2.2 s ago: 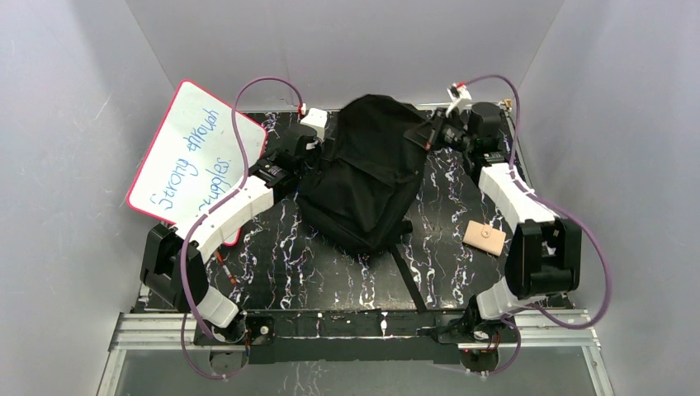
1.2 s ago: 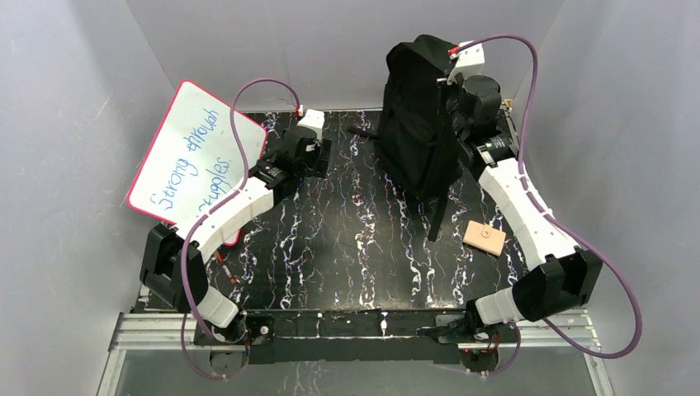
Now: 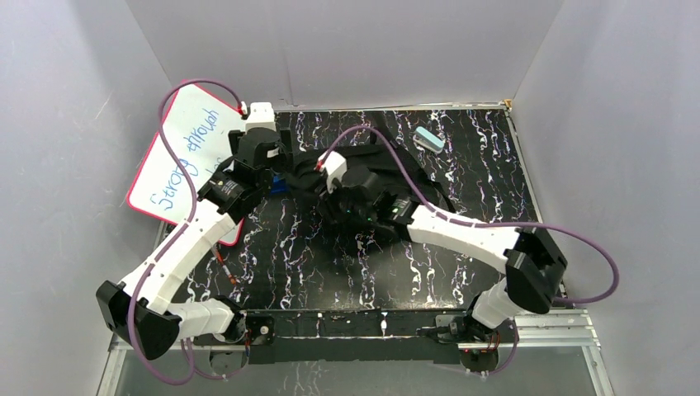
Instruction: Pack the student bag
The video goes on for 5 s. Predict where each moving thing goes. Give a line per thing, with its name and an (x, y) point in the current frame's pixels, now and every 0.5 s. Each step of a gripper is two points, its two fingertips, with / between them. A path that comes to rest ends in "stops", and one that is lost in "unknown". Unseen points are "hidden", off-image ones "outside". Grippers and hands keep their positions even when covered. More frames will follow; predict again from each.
black backpack: (366, 191) (360, 197) (354, 201) stops
left gripper: (291, 166)/(267, 168) (302, 188)/(278, 189) (315, 209)/(291, 208) (333, 219)/(311, 217) (334, 226)/(313, 224) (333, 225)/(312, 223) (330, 216)/(307, 215) (330, 215)/(308, 214) (330, 216)/(309, 214) (331, 221)/(310, 219) (333, 232)/(311, 230)
right gripper: (326, 210)/(336, 217) (355, 202)/(371, 206) (380, 197)/(401, 198) (379, 211)/(400, 210) (378, 212)/(399, 212) (375, 207)/(394, 206) (369, 171)/(387, 169) (370, 189)/(388, 186) (374, 217)/(390, 213) (374, 233)/(391, 230) (374, 218)/(394, 216)

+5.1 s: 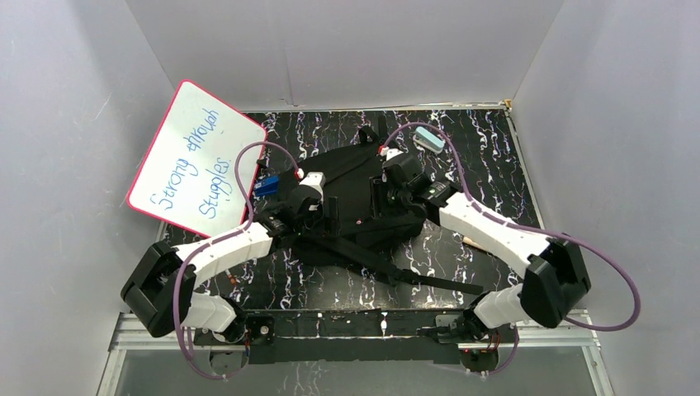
right gripper: (374, 216)/(395, 213) (373, 217)/(393, 216) (371, 220)/(389, 220) (375, 219)/(390, 220) (385, 217)/(397, 220) (392, 213)/(403, 216) (374, 217)/(388, 218) (376, 217)/(387, 218) (377, 218)/(386, 218) (394, 211)/(402, 212) (414, 204)/(421, 205)

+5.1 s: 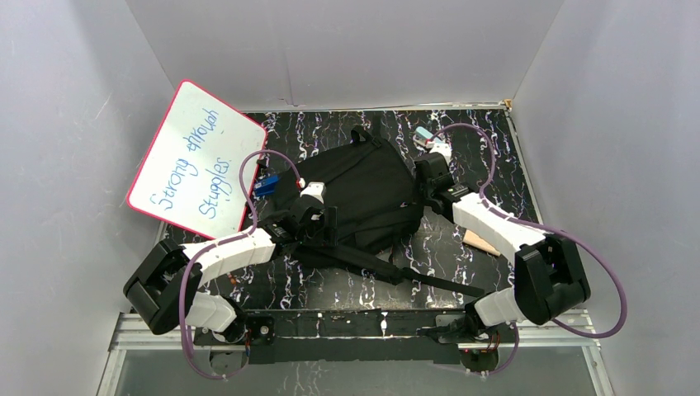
left gripper: (331, 242)/(312, 238) (334, 242)/(314, 238) (344, 215)/(323, 211) (369, 213)/(352, 205) (384, 217)/(371, 211) (396, 219)/(387, 214) (393, 211)/(387, 207) (390, 202)/(386, 200) (383, 199)/(379, 197) stops
right gripper: (418, 202)/(424, 203) (427, 198)/(434, 200) (419, 198)/(433, 205) (411, 218)/(423, 225) (413, 218)/(422, 224) (414, 218)/(421, 223) (411, 218)/(418, 223) (409, 217)/(416, 223) (411, 215)/(421, 223) (443, 214)/(458, 226) (471, 207)/(484, 223)

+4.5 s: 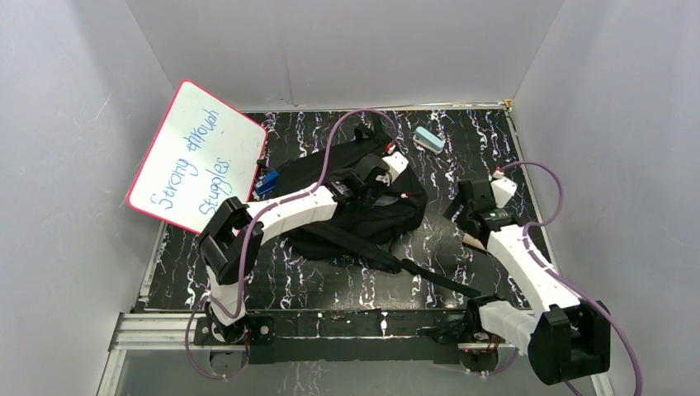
tan wallet: (485, 237) (485, 237) (484, 238) (479, 239) (475, 240) (474, 241) (474, 241) (474, 241) (474, 240) (477, 217) (454, 207)
right gripper: (445, 214)/(460, 226) (472, 206)/(485, 223) (489, 201)/(501, 222) (463, 203)/(479, 225) (438, 206)/(457, 229) (466, 202)/(479, 223) (483, 220)/(493, 243) (478, 232)/(486, 256) (481, 239)/(485, 253) (487, 220)/(490, 227) (465, 208)/(469, 215)

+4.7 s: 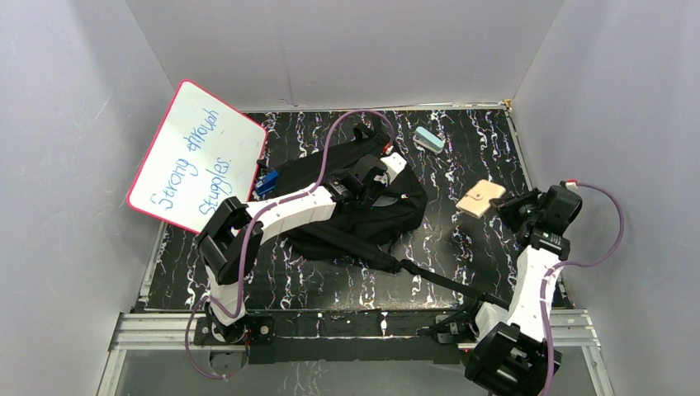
black backpack: (353, 200) (353, 200) (353, 200) (352, 203) (358, 222) (361, 232) (362, 237) stops
tan wallet: (480, 198) (432, 214) (383, 231) (386, 218) (398, 219) (402, 220) (402, 220) hidden hidden hidden hidden
left gripper: (380, 198)/(375, 196) (378, 197)/(374, 195) (377, 197)/(373, 195) (377, 196)/(373, 194) (389, 203)/(385, 201) (397, 209)/(393, 206) (402, 212)/(398, 210) (404, 213)/(399, 211) (405, 213)/(400, 211) (399, 208)/(388, 203) (379, 196)/(364, 192)
right gripper: (491, 201)/(494, 208) (444, 214)/(448, 220) (396, 228)/(401, 233) (398, 220)/(402, 226) (410, 221)/(414, 227) (412, 222)/(416, 228) (410, 220)/(414, 226) (408, 217)/(411, 223) (410, 216)/(417, 226) (424, 209)/(434, 221) (433, 203)/(443, 214)

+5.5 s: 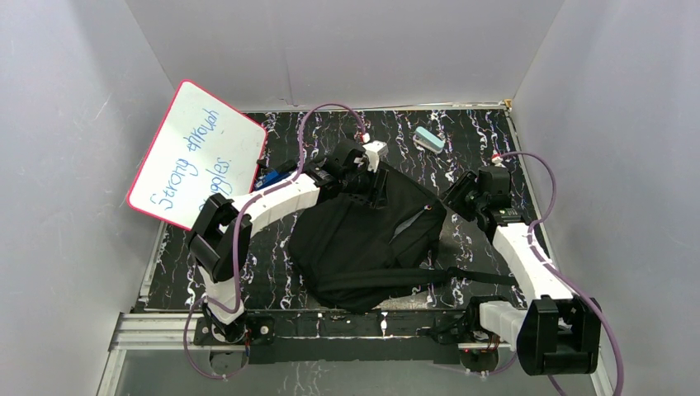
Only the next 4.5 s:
left gripper: (382, 207)/(365, 202) (382, 209)/(366, 205) (382, 210)/(369, 207) (381, 211)/(372, 208) (381, 211)/(373, 209) (382, 210)/(374, 208) (389, 203)/(381, 201) (399, 197)/(392, 194) stops
right gripper: (442, 197)/(453, 210) (436, 197)/(447, 209) (433, 196)/(444, 208) (432, 197)/(441, 206) (435, 197)/(442, 204) (438, 195)/(443, 202) (436, 194)/(441, 201) (426, 194)/(432, 202) (417, 193)/(423, 201) (417, 191)/(425, 203)

